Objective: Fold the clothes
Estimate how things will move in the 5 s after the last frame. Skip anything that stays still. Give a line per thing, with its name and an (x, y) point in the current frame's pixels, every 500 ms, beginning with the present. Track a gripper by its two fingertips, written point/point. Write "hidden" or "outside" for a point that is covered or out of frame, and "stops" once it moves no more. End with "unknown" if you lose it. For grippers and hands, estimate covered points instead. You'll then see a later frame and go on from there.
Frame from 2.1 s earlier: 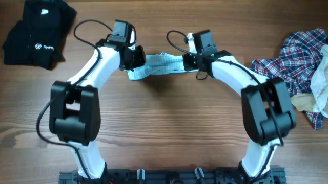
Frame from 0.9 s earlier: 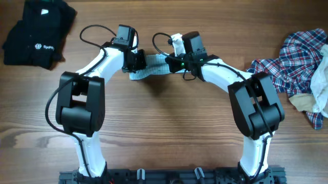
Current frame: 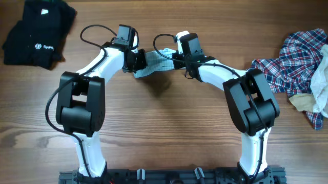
light blue striped garment: (162, 61) (163, 61) (163, 61) (163, 61) (163, 61) (164, 62) (166, 61) (168, 59) (171, 56) (174, 57) (175, 58)
robot's left gripper: (142, 65)/(145, 64) (133, 54)/(147, 50) (117, 64)/(134, 57) (122, 65)/(138, 58) (129, 65)/(142, 59) (141, 65)/(141, 65) (129, 62)/(129, 62) (139, 55)/(139, 55) (158, 46)/(159, 46) (174, 52)/(176, 51) (181, 54)/(184, 53)
robot's right gripper: (178, 54)/(178, 54) (175, 47)/(189, 44) (196, 49)/(212, 52) (195, 52)/(211, 55) (195, 52)/(211, 55) (196, 52)/(210, 55) (196, 52)/(210, 55) (196, 52)/(210, 55) (199, 53)/(213, 56) stops

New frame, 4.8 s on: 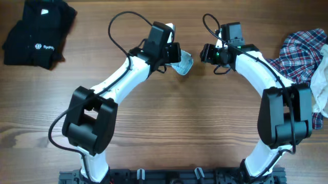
robot's left gripper: (178, 52)/(180, 52) (159, 45)/(167, 44) (118, 53)/(129, 47) (114, 54)/(127, 47) (114, 55)/(127, 48) (114, 55)/(127, 48) (114, 55)/(127, 48) (114, 55)/(128, 48) (127, 48)/(142, 43) (154, 47)/(168, 46) (154, 56)/(168, 54)
robot's right gripper: (202, 55)/(215, 58) (207, 30)/(207, 30) (173, 51)/(173, 51) (175, 61)/(176, 61) (172, 43)/(174, 44) (174, 55)/(176, 55) (175, 46)/(178, 46) (179, 59)/(183, 60) (173, 46)/(188, 48) (177, 42)/(197, 44) (175, 44)/(195, 45)

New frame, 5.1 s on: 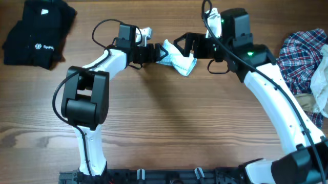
light blue striped garment: (176, 58) (179, 58) (169, 58) (153, 60) (153, 61) (156, 61) (159, 61) (160, 62) (136, 40) (105, 17) (67, 6)
robot's left gripper: (154, 56)/(168, 54) (162, 58)/(174, 58) (160, 60)/(161, 60) (138, 68)/(138, 68) (129, 66)/(143, 57) (131, 62)/(145, 55) (144, 62)/(152, 59) (149, 63)/(149, 63) (128, 33)/(128, 33) (98, 15)/(98, 15) outside
robot's right gripper: (176, 43)/(196, 44) (176, 42)/(196, 43) (176, 42)/(196, 42) (176, 39)/(196, 40) (176, 39)/(196, 40) (176, 39)/(196, 40) (176, 39)/(196, 40) (176, 39)/(196, 40) (176, 39)/(197, 39) (180, 41)/(201, 40) (185, 39)/(206, 41)

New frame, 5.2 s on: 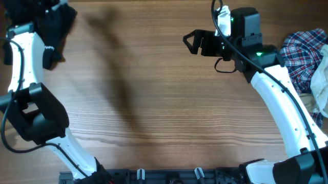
light blue striped garment: (53, 2) (40, 5) (44, 24) (35, 38) (30, 45) (36, 42) (40, 26) (39, 9) hidden (16, 14) (30, 23)
robot's left gripper: outside outside (42, 31)/(42, 31) (25, 41)/(25, 41) (17, 59)/(23, 40) (23, 47)/(23, 47) (18, 6)/(18, 6) outside outside outside (39, 23)/(39, 23)
robot's right gripper: (185, 39)/(206, 41) (184, 39)/(204, 42) (182, 36)/(202, 38) (182, 36)/(201, 39) (181, 37)/(200, 39) (180, 35)/(198, 37) (180, 34)/(198, 37) (179, 35)/(197, 37) (183, 34)/(201, 37) stops

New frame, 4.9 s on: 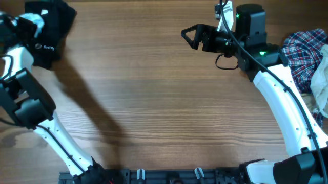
light blue striped garment: (29, 24) (34, 18) (38, 12) (40, 10) (37, 17) (34, 23) (32, 27) (32, 27) (32, 28) (31, 27) (35, 26)
robot's left gripper: (30, 23)/(30, 23) (41, 19)/(41, 19) (30, 6)/(30, 5) outside outside (11, 22)/(12, 21) (32, 35)/(35, 26) (22, 46)/(26, 33) (39, 47)/(43, 34) (28, 43)/(32, 29) (40, 31)/(42, 27)

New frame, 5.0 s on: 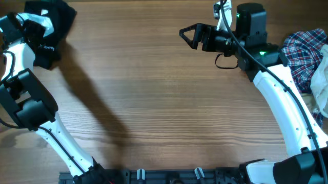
light blue striped garment: (35, 26) (36, 22) (41, 17) (58, 14) (53, 26) (44, 35) (38, 38) (36, 40) (38, 41) (42, 42) (45, 42)
robot's left gripper: (40, 31)/(42, 27) (44, 20)/(44, 20) (40, 1)/(40, 1) outside (56, 2)/(56, 2) (27, 35)/(27, 35) (21, 43)/(21, 40) (21, 42)/(22, 31) (10, 24)/(11, 20) (41, 36)/(41, 36) (49, 48)/(49, 48)

